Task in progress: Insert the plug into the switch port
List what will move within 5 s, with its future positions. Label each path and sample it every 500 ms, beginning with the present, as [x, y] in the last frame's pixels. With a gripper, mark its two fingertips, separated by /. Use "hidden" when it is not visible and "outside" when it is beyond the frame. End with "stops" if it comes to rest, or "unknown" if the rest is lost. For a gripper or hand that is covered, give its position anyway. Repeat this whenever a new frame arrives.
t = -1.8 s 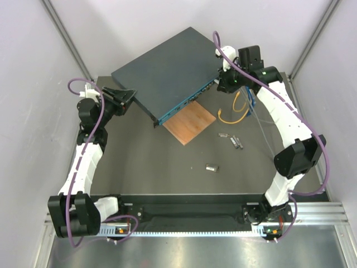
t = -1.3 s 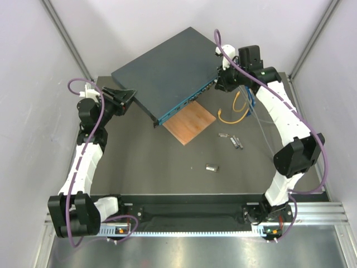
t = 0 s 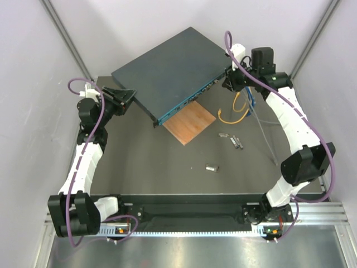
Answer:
robot's right gripper: [223, 85]/[225, 83] [218, 82]/[219, 81] [217, 81]/[218, 81] [215, 81]/[216, 80] [217, 82]/[219, 80] [225, 99]/[229, 96] [229, 149]/[233, 140] [218, 156]/[221, 149] [222, 135]/[226, 128] [221, 137]/[223, 132] [223, 138]/[223, 138]

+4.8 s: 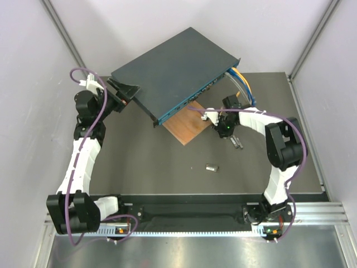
silver transceiver plug: [225, 136] [228, 131] [234, 114] [242, 96] [244, 92] [236, 98] [226, 105] hidden [217, 147] [217, 146] [219, 143]
robot's left gripper: [131, 96]/[139, 86] [119, 87]/[125, 76] [123, 54]/[133, 47] [213, 79]/[226, 90] [228, 97]/[240, 109] [232, 97]/[239, 104] [223, 112]/[224, 113] [221, 137]/[221, 138] [213, 140]/[212, 141] [215, 136]/[214, 137] [214, 135]/[213, 135]
robot's right gripper: [221, 136]/[221, 136] [222, 131]/[222, 131] [235, 106]/[235, 106] [245, 89]/[245, 89] [246, 88]/[246, 88] [239, 91]/[239, 91] [236, 103]/[244, 99] [236, 130]/[241, 121] [232, 149]/[235, 137] [221, 149]/[225, 137] [219, 147]/[219, 146]

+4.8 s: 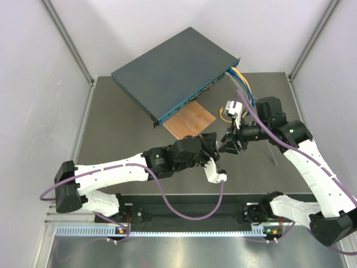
silver transceiver plug: [218, 145] [220, 139] [231, 122] [240, 85] [230, 78] [223, 87] [222, 84] [222, 82] stops
robot's left gripper: [215, 135]/[214, 136] [216, 131]/[212, 137] [212, 116]/[208, 135] [150, 59]/[171, 66] [110, 99]/[115, 86] [127, 96]/[129, 86] [133, 95]/[134, 88] stops
robot's right gripper: [219, 148]/[221, 141] [221, 144]/[221, 144] [235, 127]/[235, 127] [245, 91]/[245, 91] [235, 85]/[235, 85] [228, 92]/[228, 92] [227, 89]/[227, 89] [228, 89]/[228, 89] [226, 87]/[226, 87] stops

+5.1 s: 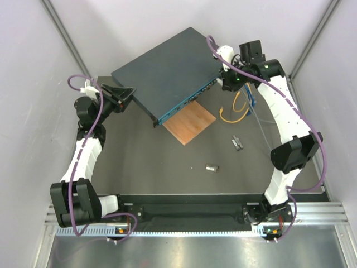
robot's right gripper: [224, 88]/[224, 87] [224, 87]/[224, 87] [225, 86]/[225, 86] [225, 85]/[225, 85] [224, 86]/[224, 85] [220, 83]/[220, 83] [218, 82]/[219, 81] [224, 83]/[232, 75] [226, 79]/[228, 78] [221, 82]/[223, 80] [219, 78]/[221, 77]

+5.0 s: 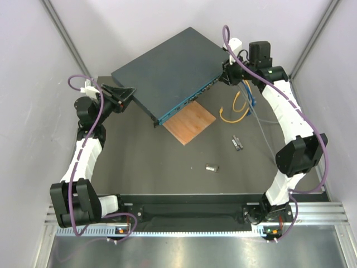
silver transceiver plug: [239, 143] [239, 143] [239, 143] [239, 143] [239, 143] hidden hidden hidden [240, 138] [240, 134] [229, 134]
robot's left gripper: [133, 95]/[135, 88] [133, 95]/[135, 88] [133, 95]/[135, 89] [133, 95]/[135, 89] [133, 95]/[135, 88] [126, 94]/[129, 83] [115, 84]/[120, 77] [115, 84]/[121, 76] [116, 84]/[121, 76] [107, 73]/[118, 68] [145, 80]/[158, 98]
robot's right gripper: [219, 79]/[221, 77] [218, 78]/[220, 76] [217, 77]/[219, 76] [221, 81]/[223, 79] [233, 104]/[241, 95] [227, 154]/[230, 146] [232, 151]/[235, 146] [242, 149]/[244, 146] [248, 142]/[248, 142] [247, 139]/[247, 139] [234, 136]/[234, 136]

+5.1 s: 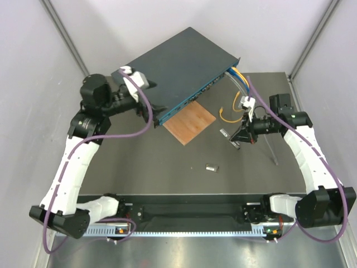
silver transceiver plug: [225, 134] [218, 144] [212, 160] [212, 161] [215, 154] [217, 147] [218, 146] [218, 144] [226, 120] [233, 84] [235, 76]
robot's left gripper: [156, 85]/[167, 105] [203, 128]/[195, 151] [214, 148]/[204, 162] [207, 157]/[207, 158] [207, 154]/[206, 156] [212, 147]/[212, 149] [214, 145]/[214, 146] [216, 137]/[216, 147] [186, 87]/[196, 101] [117, 74]/[130, 71] [121, 97]/[125, 86]
robot's right gripper: [232, 138]/[232, 138] [223, 150]/[223, 150] [216, 162]/[216, 162] [216, 163]/[215, 162] [225, 157]/[228, 142] [222, 152]/[224, 137] [220, 148]/[221, 140] [221, 144]/[221, 144] [230, 126]/[230, 126] [238, 88]/[238, 88] [239, 81]/[239, 81]

